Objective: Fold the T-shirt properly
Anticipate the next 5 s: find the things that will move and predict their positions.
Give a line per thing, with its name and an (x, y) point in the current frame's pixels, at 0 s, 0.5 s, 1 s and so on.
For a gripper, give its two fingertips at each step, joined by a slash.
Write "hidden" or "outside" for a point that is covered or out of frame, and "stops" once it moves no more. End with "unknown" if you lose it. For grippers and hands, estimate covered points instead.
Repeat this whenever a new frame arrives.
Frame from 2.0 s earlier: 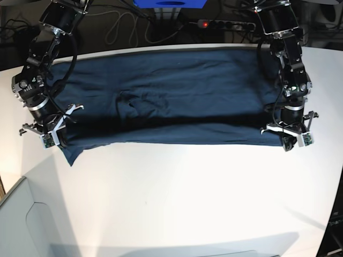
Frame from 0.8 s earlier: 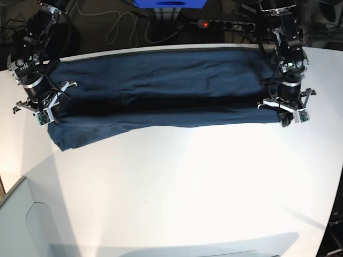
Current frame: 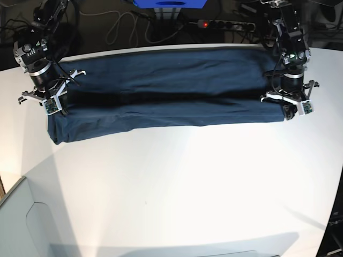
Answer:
robot's left gripper: (297, 118)/(297, 119) (300, 120)/(300, 120) (297, 112)/(296, 113) (297, 112)/(296, 112) (297, 113)/(296, 113) (297, 112)/(296, 112) (295, 108)/(294, 108) (293, 99)/(292, 100) (312, 100)/(300, 105) (310, 95)/(299, 100) (310, 96)/(299, 100)
robot's right gripper: (59, 117)/(58, 118) (65, 105)/(64, 105) (67, 97)/(67, 97) (70, 88)/(70, 88) (73, 81)/(73, 82) (73, 84)/(72, 84) (77, 82)/(67, 86) (80, 91)/(59, 99) (78, 106)/(57, 114) (108, 115)/(91, 127) (108, 110)/(99, 116)

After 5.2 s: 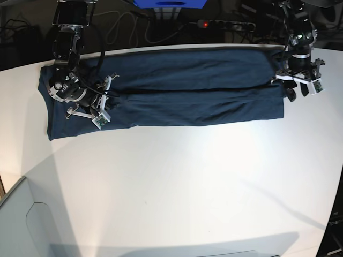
robot's left gripper: (310, 95)/(299, 100) (311, 99)/(300, 104) (311, 99)/(300, 104) (311, 99)/(300, 104) (310, 99)/(299, 104) (310, 100)/(299, 105) (320, 96)/(304, 104) (330, 93)/(315, 101) (329, 93)/(314, 101) (310, 100)/(294, 107) (301, 100)/(286, 107)
robot's right gripper: (104, 111)/(104, 111) (110, 98)/(110, 99) (125, 84)/(117, 91) (100, 106)/(84, 116) (106, 94)/(105, 95) (105, 87)/(104, 87) (138, 105)/(135, 108) (142, 101)/(137, 106) (140, 92)/(139, 92) (141, 100)/(130, 111) (142, 98)/(130, 110)

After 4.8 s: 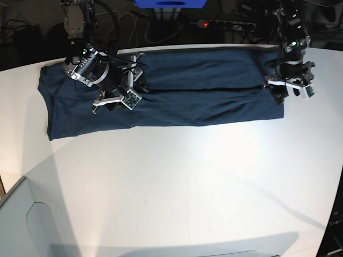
robot's left gripper: (303, 96)/(287, 104) (298, 100)/(288, 105) (295, 103)/(295, 103) (305, 96)/(291, 103) (296, 101)/(290, 104) (295, 103)/(295, 103) (304, 95)/(302, 96) (300, 98)/(289, 104) (290, 104)/(290, 104) (288, 92)/(288, 92) (293, 91)/(293, 91)

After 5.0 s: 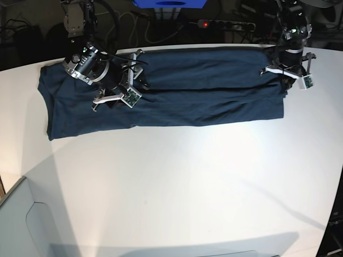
dark blue T-shirt: (161, 89) (161, 89) (161, 89) (161, 89) (161, 89) (162, 90) (163, 90) (164, 90) (169, 90) (168, 91) (156, 92)
robot's left gripper: (293, 91)/(293, 91) (300, 88)/(296, 90) (305, 82)/(294, 89) (293, 83)/(283, 90) (285, 87)/(283, 88) (290, 90)/(288, 91) (290, 92)/(289, 93) (290, 93)/(289, 94) (297, 92)/(295, 93) (298, 99)/(297, 100) (260, 112)/(259, 112)
robot's right gripper: (141, 96)/(129, 107) (142, 96)/(130, 108) (143, 100)/(131, 113) (142, 99)/(130, 111) (142, 100)/(129, 112) (127, 109)/(114, 119) (136, 96)/(123, 106) (142, 90)/(130, 102) (92, 108)/(79, 115) (79, 108)/(66, 112) (74, 119)/(59, 123)

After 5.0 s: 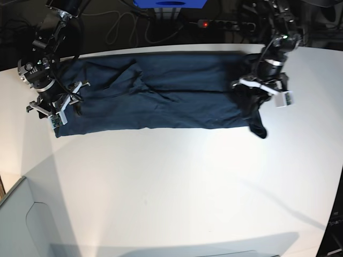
dark blue T-shirt: (156, 92) (140, 93) (136, 93) stops
robot's left gripper: (260, 112)/(259, 112) (186, 114)/(185, 114) (158, 110)/(156, 110) (153, 118)/(151, 118) (145, 113)/(143, 113) (155, 119)/(137, 115) (141, 96)/(128, 93) (121, 96)/(108, 89) (230, 119)/(219, 122) (246, 108)/(237, 113) (226, 109)/(216, 114)
robot's right gripper: (74, 119)/(59, 123) (75, 116)/(60, 121) (75, 116)/(60, 121) (75, 116)/(60, 120) (75, 116)/(60, 120) (75, 117)/(60, 121) (75, 118)/(60, 122) (58, 116)/(39, 119) (68, 106)/(49, 108) (62, 107)/(59, 107) (58, 117)/(56, 117)

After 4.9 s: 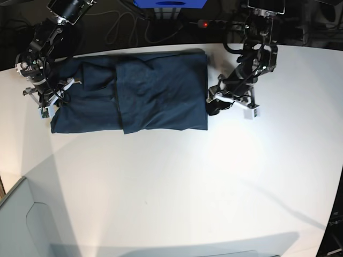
dark blue T-shirt: (131, 92) (145, 95) (164, 97) (170, 96) (170, 94) (169, 93) (169, 93) (169, 92) stops
robot's left gripper: (230, 109)/(221, 114) (218, 113)/(208, 117) (219, 112)/(209, 116) (220, 112)/(211, 116) (263, 99)/(254, 105) (287, 97)/(279, 104) (286, 97)/(279, 104) (286, 95)/(278, 102) (286, 95)/(278, 102) (286, 94)/(278, 102) (265, 98)/(250, 107)
robot's right gripper: (60, 108)/(58, 108) (105, 131)/(103, 132) (175, 118)/(174, 120) (194, 113)/(193, 114) (200, 106)/(184, 127) (160, 113)/(139, 130) (171, 105)/(165, 112) (191, 78)/(191, 79) (201, 58)/(201, 59) (204, 50)/(199, 62) (174, 75)/(160, 98)

